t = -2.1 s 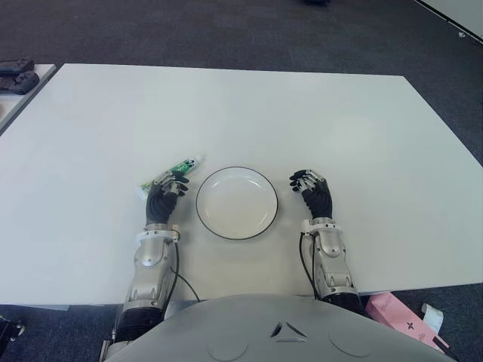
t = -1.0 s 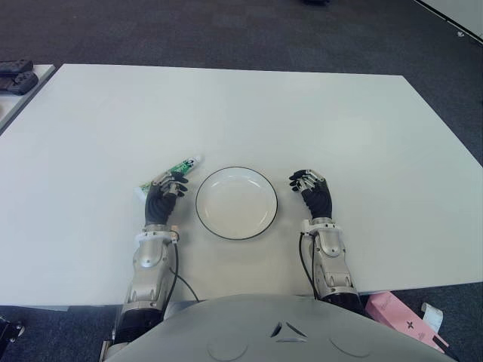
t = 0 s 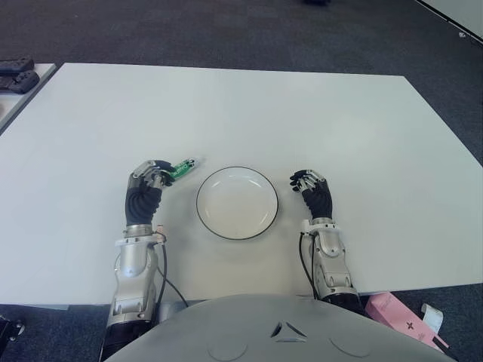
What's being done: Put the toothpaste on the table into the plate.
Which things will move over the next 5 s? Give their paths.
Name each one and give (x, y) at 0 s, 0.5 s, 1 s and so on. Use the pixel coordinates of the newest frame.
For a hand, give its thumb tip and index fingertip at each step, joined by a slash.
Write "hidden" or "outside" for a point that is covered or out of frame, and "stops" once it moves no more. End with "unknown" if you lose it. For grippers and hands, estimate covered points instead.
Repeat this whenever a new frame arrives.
left robot hand: (162, 173)/(176, 170) (153, 161)/(166, 157) (154, 154)/(163, 145) (160, 152)/(170, 147) (177, 164)/(172, 142) (188, 176)/(184, 154) (192, 179)/(189, 159) (192, 177)/(191, 158) (192, 175)/(190, 158) (192, 172)/(190, 155) (191, 170)/(188, 153)

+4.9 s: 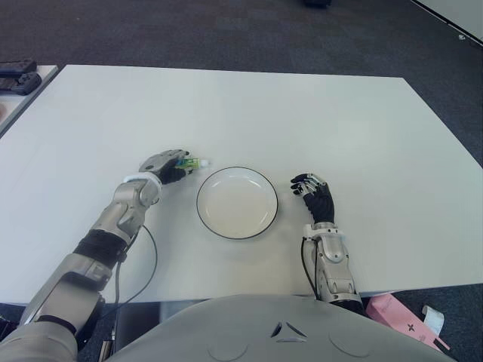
green toothpaste tube: (171, 167) (170, 167) (168, 164) (169, 165) (169, 164) (167, 161) (165, 160) (163, 159) (161, 159) (158, 161) (153, 163)
left robot hand: (192, 170)/(189, 153) (190, 169)/(187, 151) (187, 165)/(185, 149) (189, 169)/(188, 152) (188, 170)/(190, 153) (186, 168)/(191, 153) (184, 164)/(189, 152) (182, 161)/(186, 152) (181, 159)/(185, 152) (179, 159)/(182, 152) (176, 160)/(179, 153)

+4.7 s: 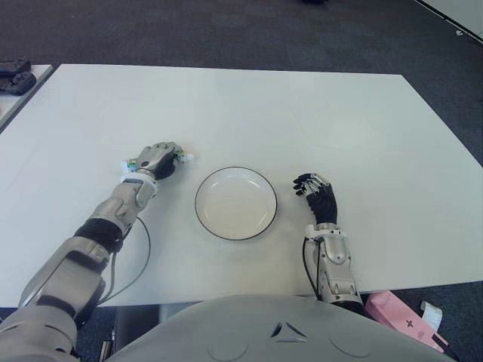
green toothpaste tube: (157, 161) (151, 164) (148, 149) (170, 150) (198, 156) (223, 165) (234, 179) (236, 186) (236, 190) (238, 189) (237, 194)
left robot hand: (178, 159)/(181, 152) (174, 161)/(177, 153) (175, 145)/(178, 136) (196, 148)/(201, 138) (222, 157)/(229, 147) (245, 170)/(254, 159) (254, 187)/(263, 177) (255, 194)/(263, 184) (256, 198)/(264, 185) (259, 200)/(270, 183) (260, 205)/(272, 180)

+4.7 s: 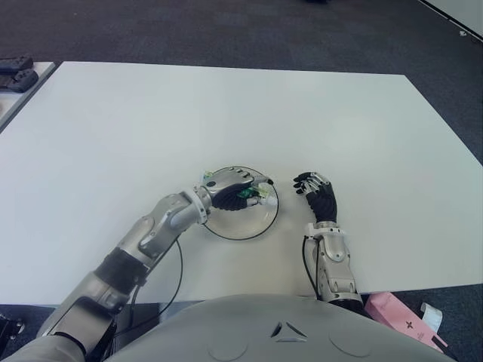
green toothpaste tube: (239, 189) (236, 198) (234, 207) (232, 212) (233, 206) stops
left robot hand: (260, 201)/(272, 183) (260, 207)/(272, 179) (259, 212)/(271, 176) (258, 216)/(271, 173) (258, 216)/(270, 173) (257, 214)/(267, 169) (247, 196)/(251, 155) (211, 164)/(216, 148) (186, 145)/(190, 140) (182, 150)/(178, 141) (182, 160)/(174, 149)

